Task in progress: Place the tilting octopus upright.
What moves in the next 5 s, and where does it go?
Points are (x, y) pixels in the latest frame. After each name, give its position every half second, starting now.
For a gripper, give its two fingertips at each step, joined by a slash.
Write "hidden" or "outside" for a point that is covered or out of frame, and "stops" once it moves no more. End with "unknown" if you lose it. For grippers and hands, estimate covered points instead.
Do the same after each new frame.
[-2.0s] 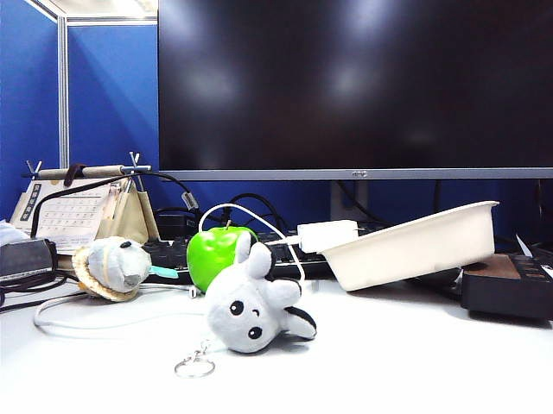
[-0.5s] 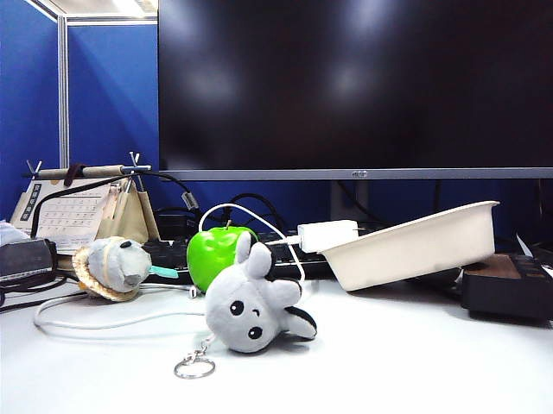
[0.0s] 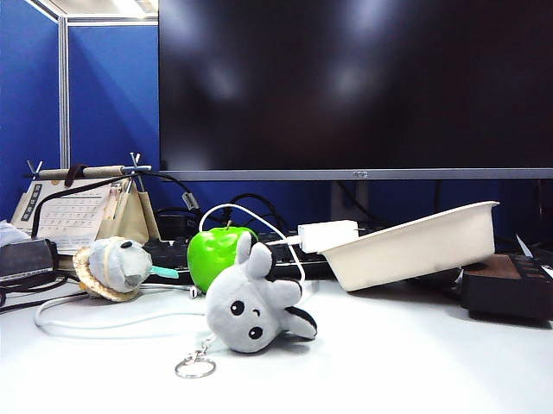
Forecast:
grey plush octopus keychain: (256, 299) (256, 299) (256, 299) (256, 299) (256, 299) (256, 299) (256, 299) (254, 298) (243, 291) (221, 275) (183, 222)
robot's left gripper: outside outside outside outside (78, 60)/(84, 52) (79, 69)/(87, 60) (79, 70)/(87, 60) (78, 70)/(87, 60) (68, 77)/(77, 67) (84, 53)/(91, 39) (83, 53)/(90, 39)
robot's right gripper: outside outside outside (351, 100)/(351, 100) (279, 224)/(298, 230) (241, 220)/(271, 230) (248, 261)/(278, 267) (259, 270)/(261, 271) (254, 266)/(256, 267) (234, 245)/(236, 246) (200, 167)/(202, 170)

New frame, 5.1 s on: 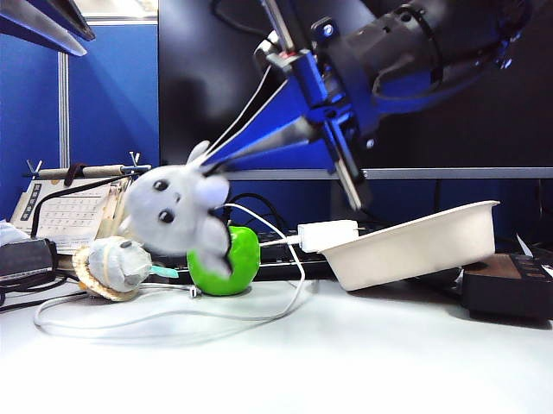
grey plush octopus keychain: (175, 210) (104, 215) (83, 206) (89, 250) (95, 261) (126, 283) (158, 301) (171, 306) (181, 308) (190, 317) (190, 317)
robot's left gripper: (83, 53)/(90, 39) (83, 53)/(90, 39) (83, 53)/(89, 39) (79, 55)/(86, 41) (79, 55)/(86, 41) (79, 55)/(86, 41) (74, 58)/(81, 44) (74, 58)/(81, 44) (74, 58)/(81, 44) (74, 57)/(81, 43) outside
robot's right gripper: (201, 168)/(202, 170) (149, 207)/(150, 210) (120, 160)/(121, 162) (120, 202)/(121, 204) (126, 212)/(127, 215) (152, 262)/(153, 264) (203, 285)/(204, 287) (235, 295)/(236, 297) (220, 280)/(244, 308) (247, 195)/(265, 225) outside

